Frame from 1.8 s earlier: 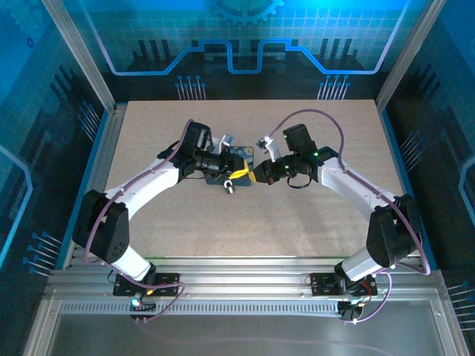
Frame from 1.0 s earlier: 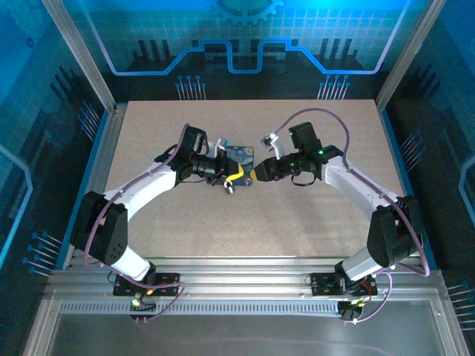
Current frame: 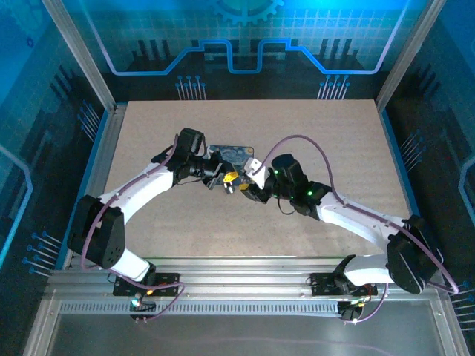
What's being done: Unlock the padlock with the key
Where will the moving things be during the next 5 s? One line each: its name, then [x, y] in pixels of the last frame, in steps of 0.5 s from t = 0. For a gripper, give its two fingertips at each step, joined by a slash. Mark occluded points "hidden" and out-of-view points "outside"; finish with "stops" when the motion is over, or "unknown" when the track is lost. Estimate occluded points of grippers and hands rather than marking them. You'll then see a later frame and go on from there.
robot's left gripper: [236, 174]/[236, 174] [236, 174]/[236, 174] [236, 173]/[236, 172] [227, 175]/[232, 167] [214, 173]/[222, 166] [213, 188]/[223, 183] [235, 169]/[242, 167] [237, 171]/[243, 170] [238, 167]/[241, 166] [240, 163]/[240, 163] [239, 160]/[239, 160]
robot's right gripper: [242, 186]/[247, 177] [240, 180]/[244, 173] [242, 176]/[242, 176] [244, 178]/[244, 178] [250, 176]/[250, 176] [253, 174]/[253, 174] [251, 180]/[251, 180] [245, 176]/[245, 176] [244, 173]/[244, 173] [243, 172]/[243, 172] [244, 169]/[245, 171]

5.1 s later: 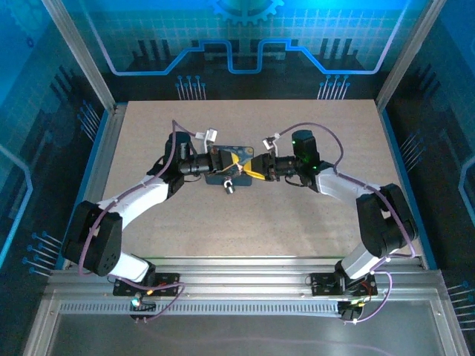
small keys on a ring: [240, 169] [239, 167] [239, 165] [239, 165] [238, 165] [254, 168] [263, 170] [263, 171] stops
robot's left gripper: [237, 159]/[238, 159] [237, 155]/[237, 154] [237, 155]/[237, 155] [237, 155]/[237, 155] [235, 155]/[235, 154] [217, 171]/[227, 164] [219, 194]/[234, 191] [221, 190]/[234, 185] [224, 190]/[235, 185] [223, 190]/[232, 187] [223, 188]/[231, 187]
robot's right gripper: [245, 168]/[247, 171] [245, 162]/[248, 165] [241, 162]/[244, 165] [240, 163]/[241, 165] [240, 163]/[240, 163] [255, 165]/[255, 165] [267, 169]/[267, 169] [268, 169]/[268, 169] [268, 171]/[268, 171] stops

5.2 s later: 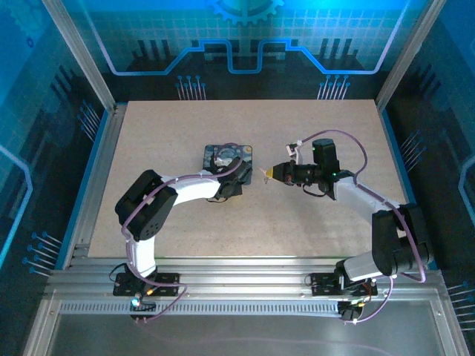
blue Starry Night tin box: [228, 165] [228, 165] [228, 166] [230, 167] [234, 168] [237, 168] [237, 168] [236, 168] [235, 168] [233, 168] [231, 170]
small keys on a ring: [265, 174] [265, 175] [267, 177] [266, 185] [258, 187] [255, 181] [253, 183] [251, 182] [250, 181] [248, 181] [246, 182]
robot's left gripper: [223, 188]/[231, 187] [223, 188]/[231, 187] [225, 189]/[232, 188] [232, 181]/[238, 176] [242, 175]/[246, 169] [242, 179]/[246, 172] [242, 178]/[246, 171] [242, 178]/[246, 171] [242, 179]/[245, 172] [240, 177]/[243, 170] [237, 179]/[241, 173]
robot's right gripper: [268, 174]/[268, 174] [268, 174]/[268, 174] [269, 177]/[269, 177] [271, 183]/[271, 183] [261, 188]/[261, 188] [257, 181]/[257, 181] [255, 183]/[255, 183] [255, 181]/[255, 181] [254, 181]/[254, 181] [250, 181]/[250, 181] [247, 182]/[247, 182]

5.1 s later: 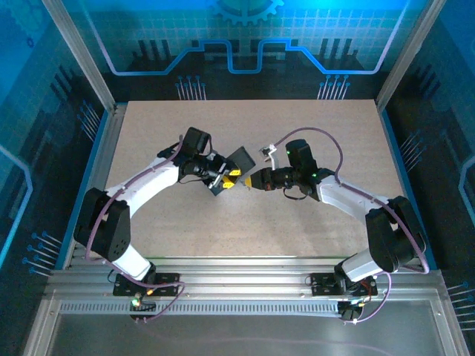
blue Starry Night tin box: [230, 171] [227, 171] [226, 171] [224, 171] [221, 173] [220, 175] [220, 175] [217, 174] stops
small keys on a ring: [246, 182] [243, 183] [241, 180] [239, 181] [236, 185] [232, 185] [232, 184] hidden [233, 179] stops
robot's right gripper: [247, 182]/[247, 182] [243, 183]/[243, 183] [241, 180]/[241, 180] [237, 178]/[237, 178] [252, 175]/[257, 171] [243, 184]/[246, 175] [236, 185]/[237, 178] [234, 182]/[234, 180] [235, 179]/[235, 179] [242, 170]/[248, 168] [231, 178]/[237, 177]

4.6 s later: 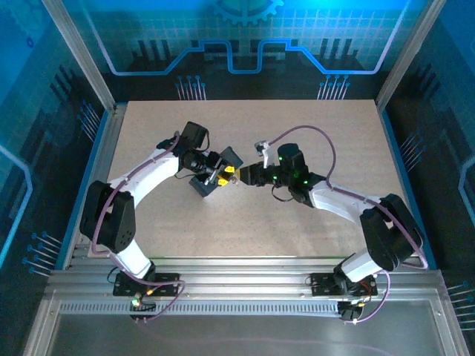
blue Starry Night tin box: [217, 171] [217, 171] [217, 170] [220, 174] [224, 172] [229, 174] [233, 176] stops
small silver padlock: [225, 175] [224, 175] [223, 174] [220, 168] [223, 166] [225, 166] [229, 169] stops
small keys on a ring: [235, 179] [232, 179] [230, 179] [231, 178] [232, 172] [233, 168] [235, 167] [238, 168] [239, 168] [238, 168] hidden
robot's left gripper: [228, 180]/[232, 173] [228, 179]/[232, 173] [228, 178]/[231, 171] [213, 174]/[220, 161] [196, 160]/[205, 152] [206, 171]/[216, 167] [208, 173]/[219, 169] [205, 164]/[217, 159] [204, 163]/[216, 159] [198, 159]/[210, 154] [195, 160]/[207, 154]
robot's right gripper: [238, 172]/[244, 170] [229, 178]/[235, 177] [226, 175]/[227, 175] [229, 177]/[231, 177] [233, 173]/[234, 172] [235, 169]/[237, 169] [239, 171]/[240, 171] [242, 169]/[246, 169] [245, 169]/[252, 167] [238, 172]/[247, 163] [239, 174]/[247, 165]

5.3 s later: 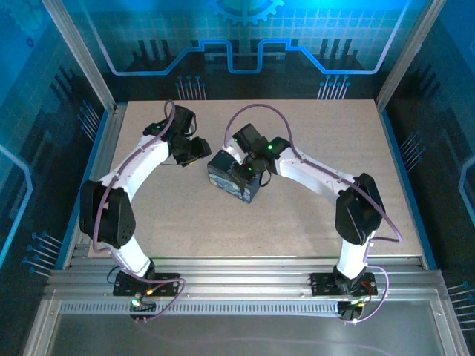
robot's right gripper: [239, 173]/[246, 166] [242, 167]/[246, 164] [241, 169]/[248, 164] [240, 170]/[246, 159] [239, 173]/[243, 162] [238, 166]/[240, 162] [242, 162]/[244, 160] [242, 165]/[246, 162] [237, 175]/[243, 165] [239, 175]/[244, 164] [239, 171]/[242, 165]

